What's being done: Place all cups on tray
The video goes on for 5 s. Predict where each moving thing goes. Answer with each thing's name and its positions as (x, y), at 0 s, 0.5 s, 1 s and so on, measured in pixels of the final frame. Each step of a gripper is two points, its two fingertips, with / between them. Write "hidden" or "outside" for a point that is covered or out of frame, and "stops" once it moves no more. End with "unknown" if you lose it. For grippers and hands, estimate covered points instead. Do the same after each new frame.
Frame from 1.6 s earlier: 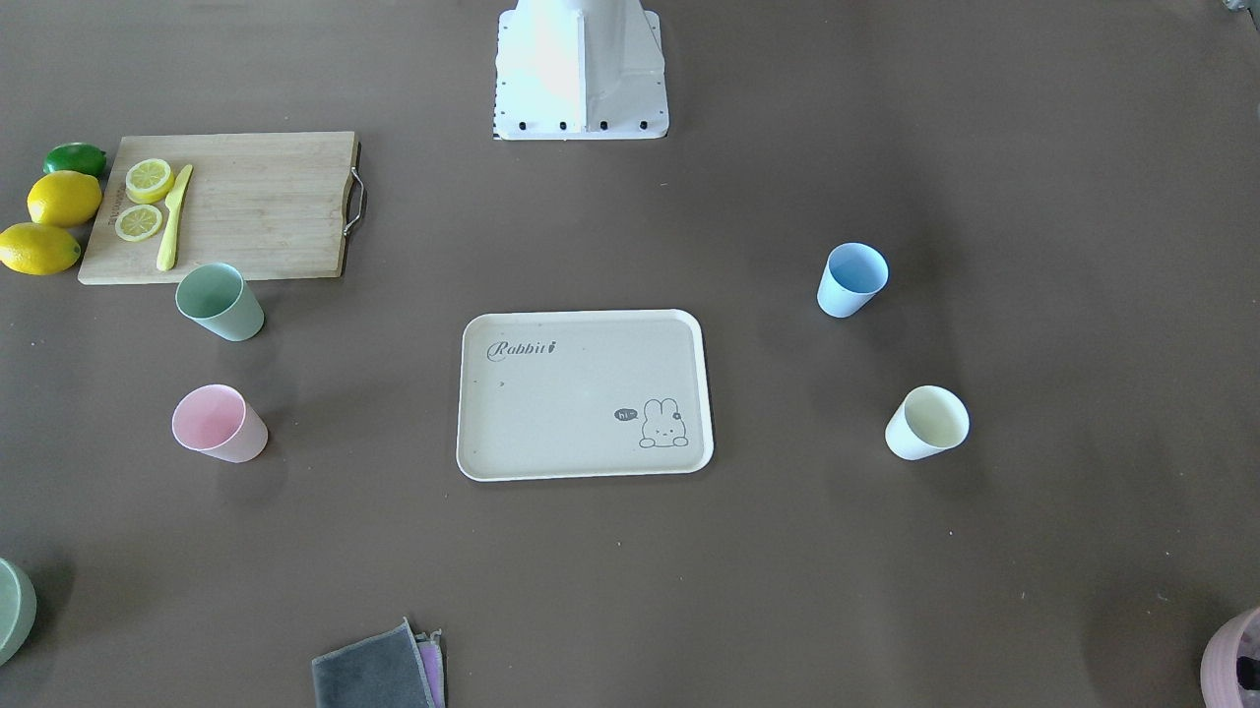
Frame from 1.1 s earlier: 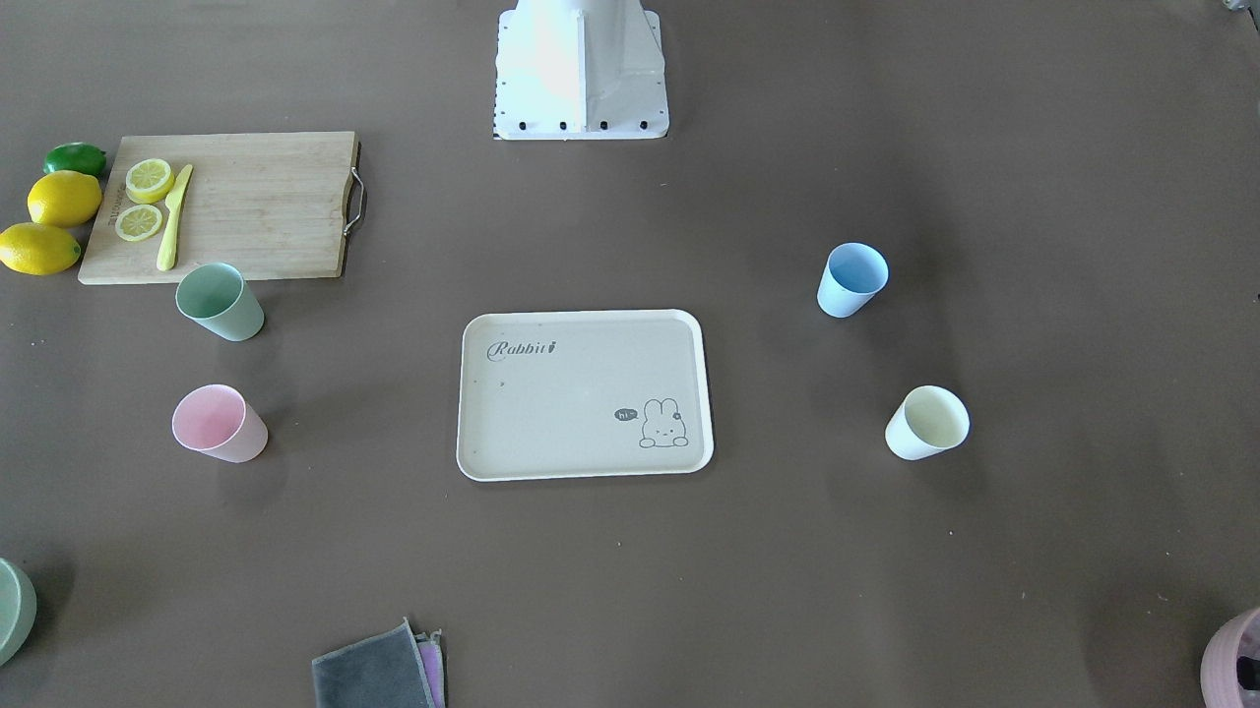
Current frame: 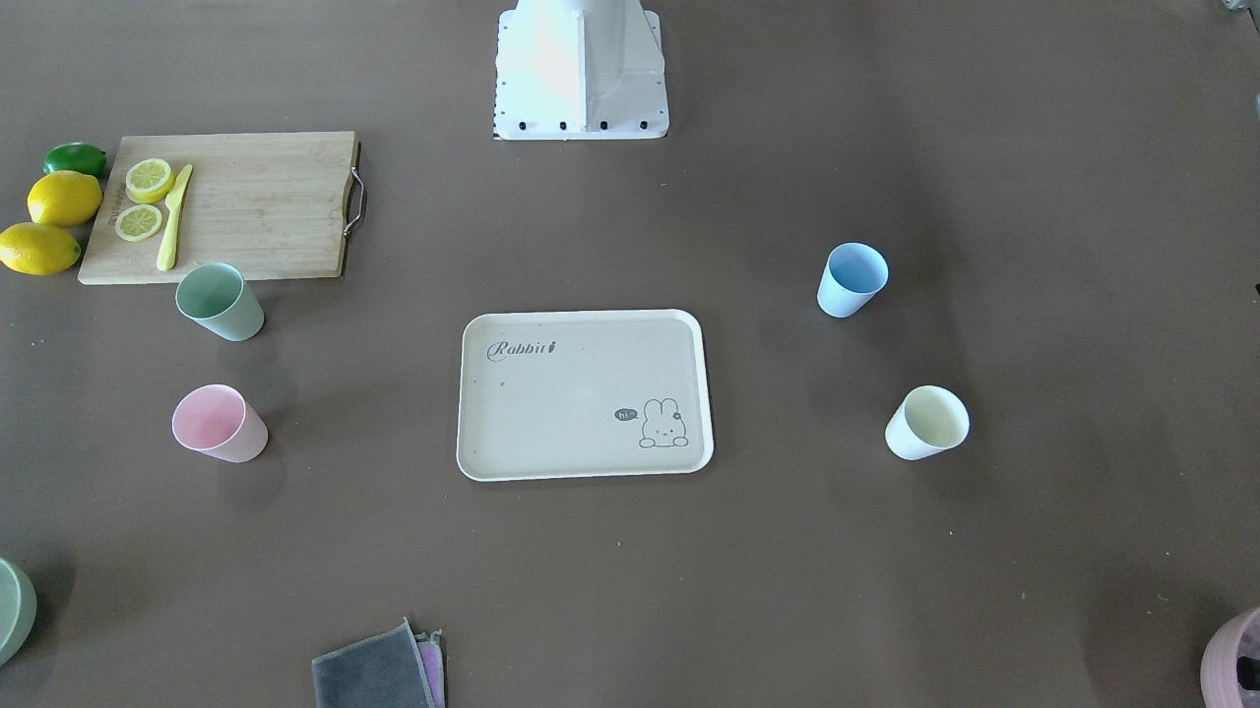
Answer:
robot's left gripper: outside outside outside outside outside outside outside/(1196, 284) (1106, 242)/(1047, 255) (959, 211)/(898, 224) (926, 227)/(865, 239) (922, 256)/(862, 266)

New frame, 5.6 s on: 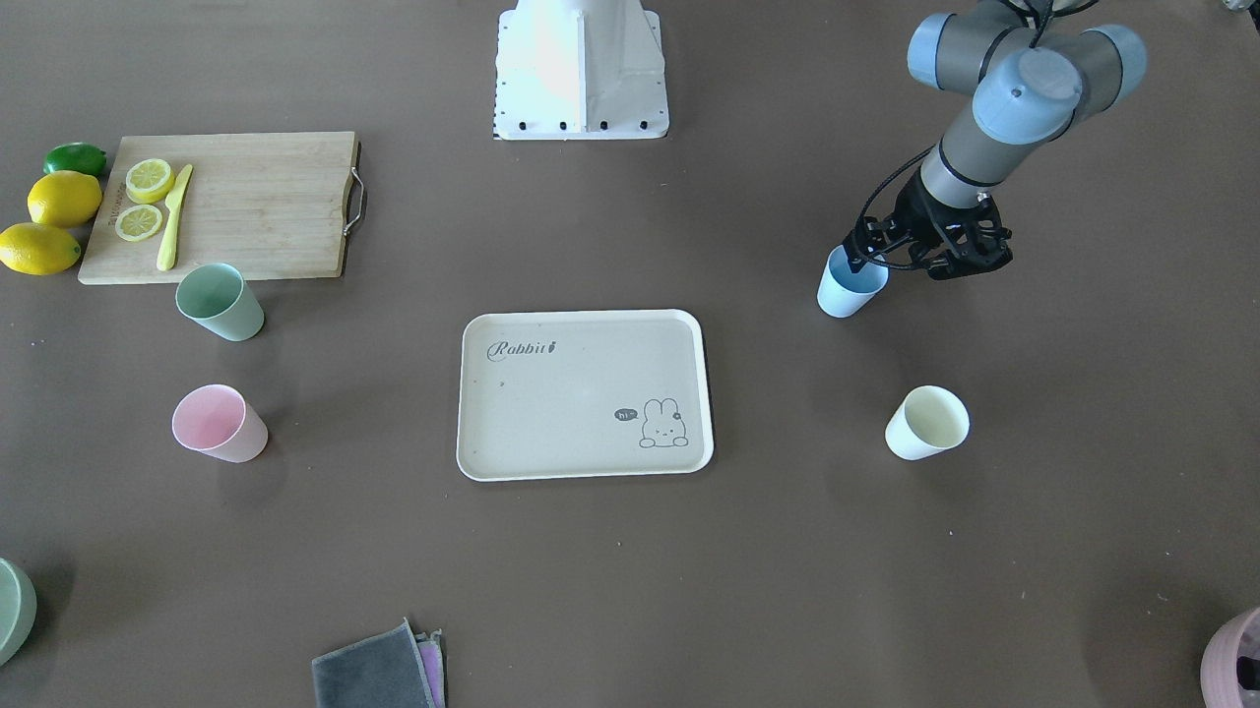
blue cup: (853, 279) (842, 271) (831, 263) (780, 287) (719, 319) (681, 336) (655, 344) stops
robot's left gripper: (911, 258)/(852, 267) (880, 265)/(868, 267) (861, 253)/(859, 253) (797, 285)/(795, 285) (741, 311)/(740, 311) (686, 330)/(684, 331) (671, 335)/(667, 336) (706, 326)/(661, 343) (805, 311)/(739, 334) (948, 311)/(875, 325) (1019, 315)/(943, 324)
robot's right gripper: outside outside outside outside outside outside outside (11, 330)/outside (97, 332)/(14, 335) (175, 313)/(91, 321) (169, 271)/(87, 279)

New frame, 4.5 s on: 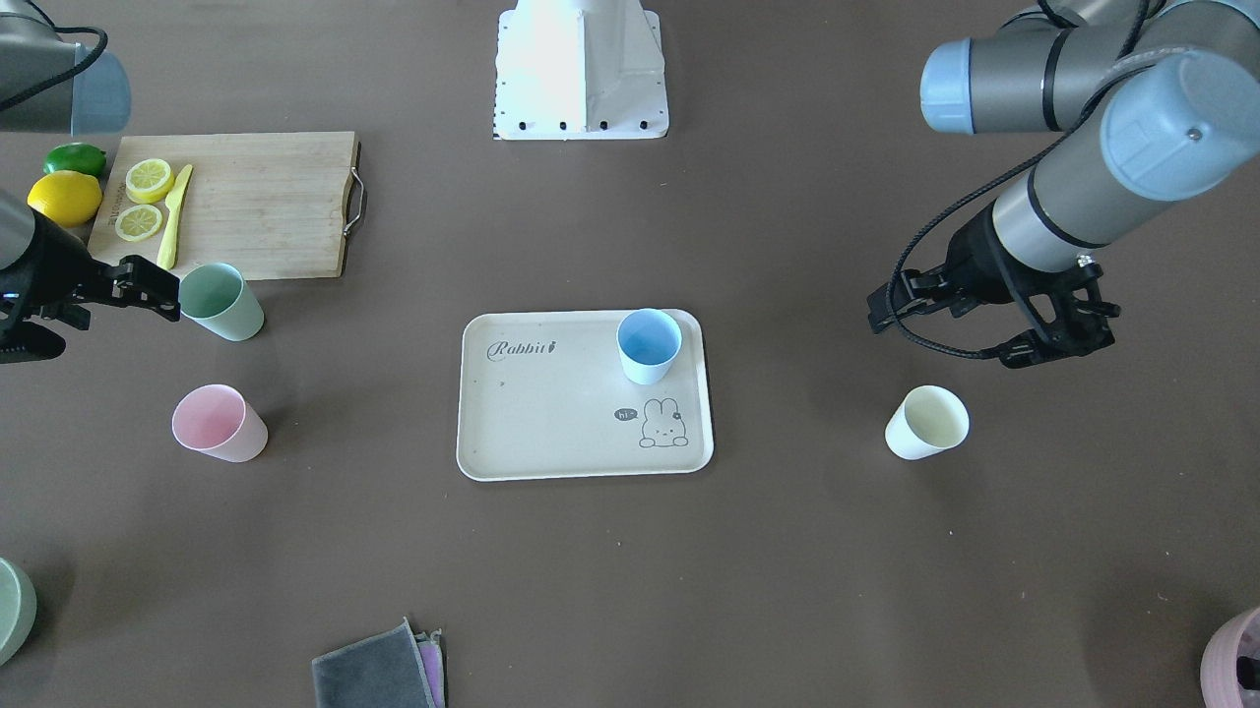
green cup: (220, 301) (220, 301) (220, 301) (220, 301) (220, 301) (220, 301) (269, 299) (328, 296) (388, 294) (462, 309) (486, 308)
robot's left gripper: (950, 312)/(876, 325) (1020, 315)/(943, 324) (1028, 315)/(951, 323) (1030, 317)/(953, 324) (1031, 318)/(954, 325) (1030, 318)/(953, 325) (1032, 315)/(955, 323) (1054, 316)/(976, 325) (1142, 337)/(1058, 338) (1200, 353)/(1114, 350) (1221, 361)/(1135, 357)
robot's right gripper: (175, 312)/(91, 321) (169, 271)/(87, 278) (183, 261)/(108, 268) (199, 276)/(124, 282) (207, 292)/(134, 297) (213, 296)/(168, 298) (210, 292)/(208, 292) (247, 295)/(245, 296) (362, 295)/(360, 295) (433, 309)/(431, 309) (483, 316)/(481, 316)

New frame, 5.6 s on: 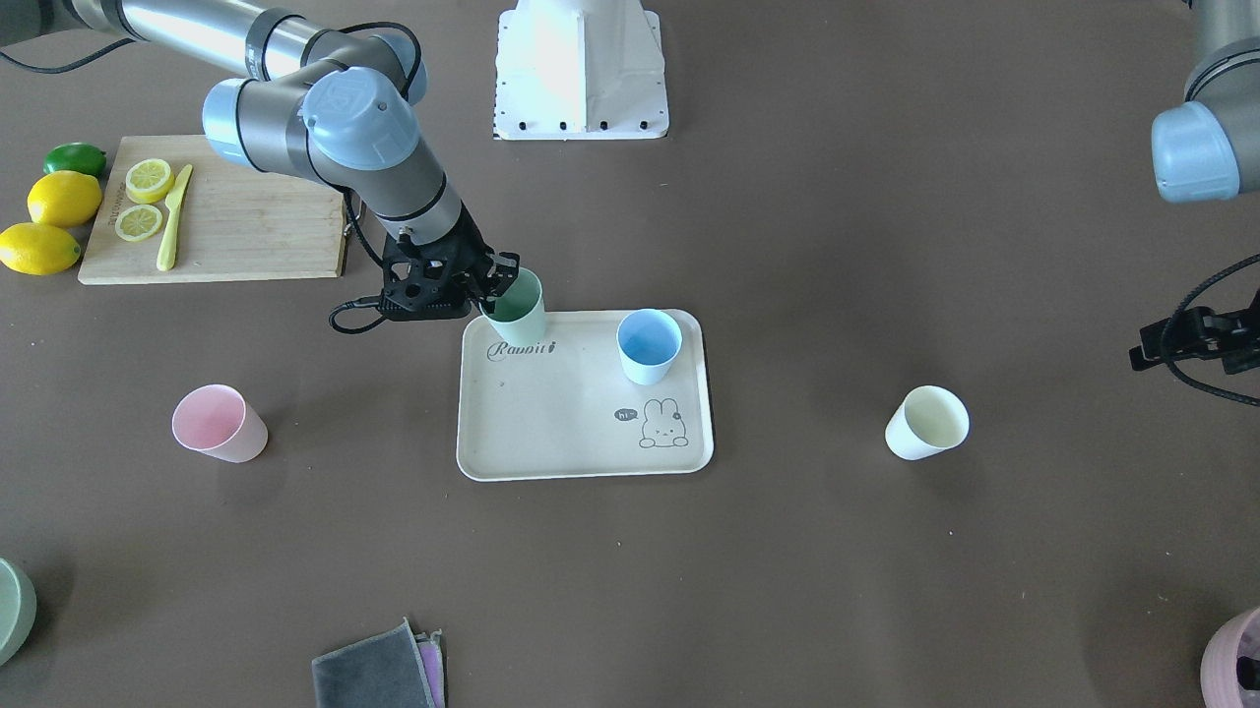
robot's left gripper: (1222, 365)/(1137, 361) (1222, 366)/(1137, 362) (1238, 377)/(1153, 372) (1254, 394)/(1171, 387) (1180, 396)/(1103, 397) (1066, 380)/(995, 384) (1025, 382)/(955, 384) (1019, 400)/(950, 401) (1003, 405)/(935, 406) (986, 410)/(923, 412) (952, 418)/(938, 418)
robot's right gripper: (488, 308)/(487, 308) (487, 315)/(483, 315) (506, 313)/(459, 316) (455, 325)/(383, 327) (369, 333)/(294, 339) (327, 337)/(250, 344) (312, 343)/(235, 350) stops

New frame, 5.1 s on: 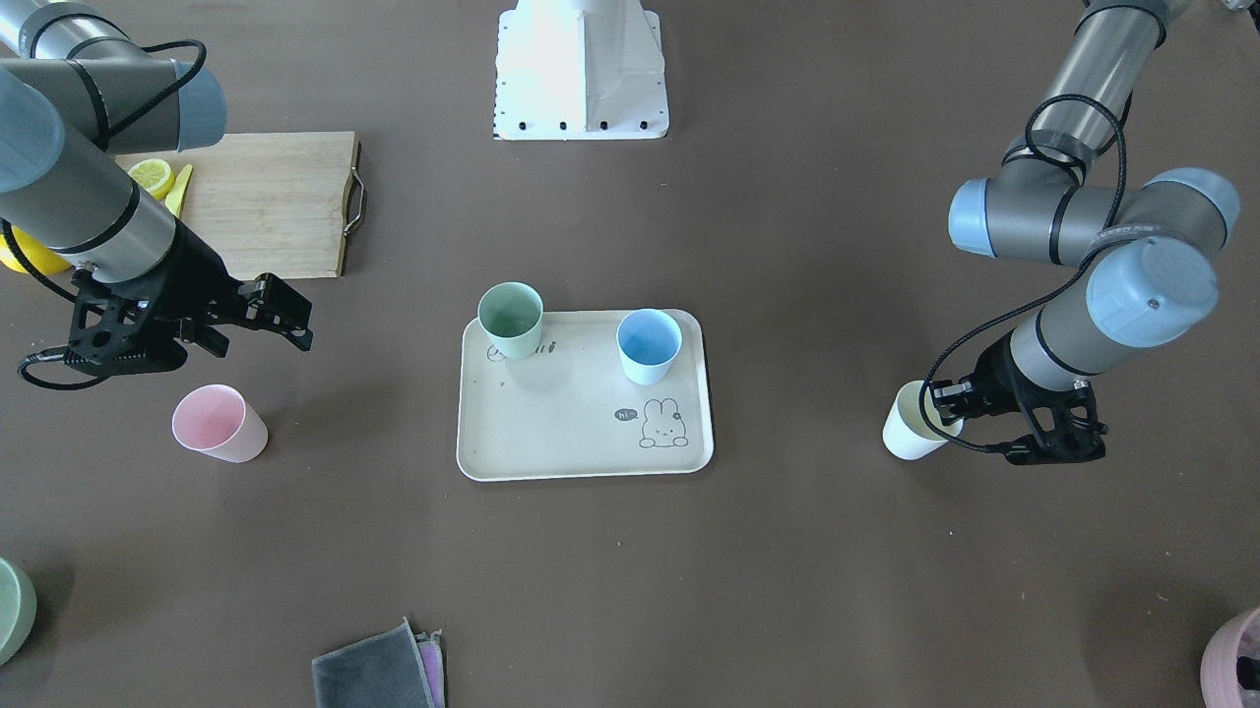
cream cup: (921, 421) (866, 415) (790, 410) (702, 407) (685, 407) (667, 407) stops
robot's left gripper: (950, 419)/(940, 419) (936, 417)/(934, 417) (799, 400)/(797, 400) (716, 404)/(715, 404) (685, 397)/(682, 398) (719, 396)/(668, 409) (801, 413)/(729, 430) (846, 413)/(772, 427) stops
robot's right gripper: (307, 344)/(229, 350) (301, 343)/(224, 349) (294, 347)/(217, 352) (292, 347)/(215, 353) (291, 349)/(215, 354) (289, 354)/(212, 358) (266, 391)/(186, 399) (217, 429)/(134, 440) (208, 422)/(125, 432) (204, 413)/(123, 422) (215, 414)/(135, 424)

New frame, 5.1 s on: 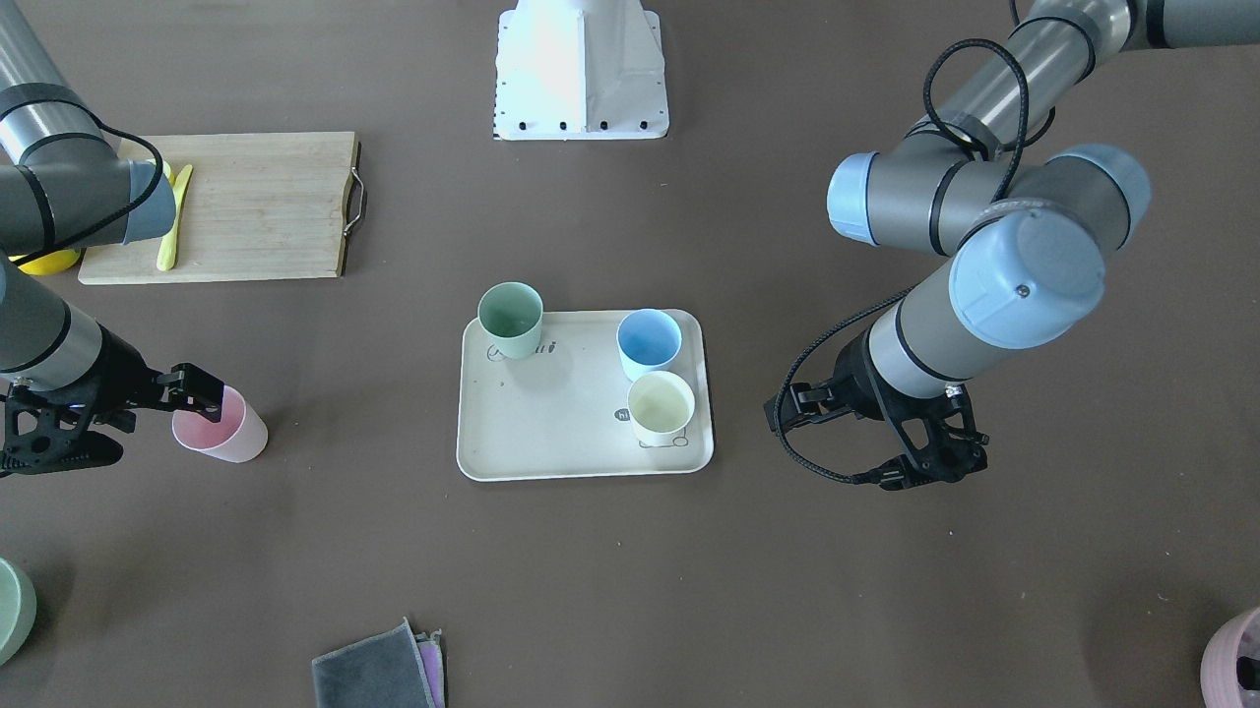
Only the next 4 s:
pink cup: (220, 423) (218, 422) (215, 420) (213, 419) (302, 412) (391, 405) (461, 399) (477, 397) (493, 394)
robot's left gripper: (852, 412)/(777, 426) (850, 411)/(776, 425) (849, 410)/(775, 424) (864, 411)/(788, 426) (937, 410)/(858, 419) (1011, 409)/(932, 415) (1021, 409)/(943, 414) (1032, 411)/(953, 416) (1059, 412)/(980, 415)
robot's right gripper: (216, 414)/(136, 424) (214, 420)/(143, 428) (194, 426)/(181, 427) (182, 423)/(180, 423) (235, 424)/(232, 424) (366, 411)/(363, 411) (440, 397)/(438, 397) (469, 390)/(467, 390) (491, 381)/(446, 384)

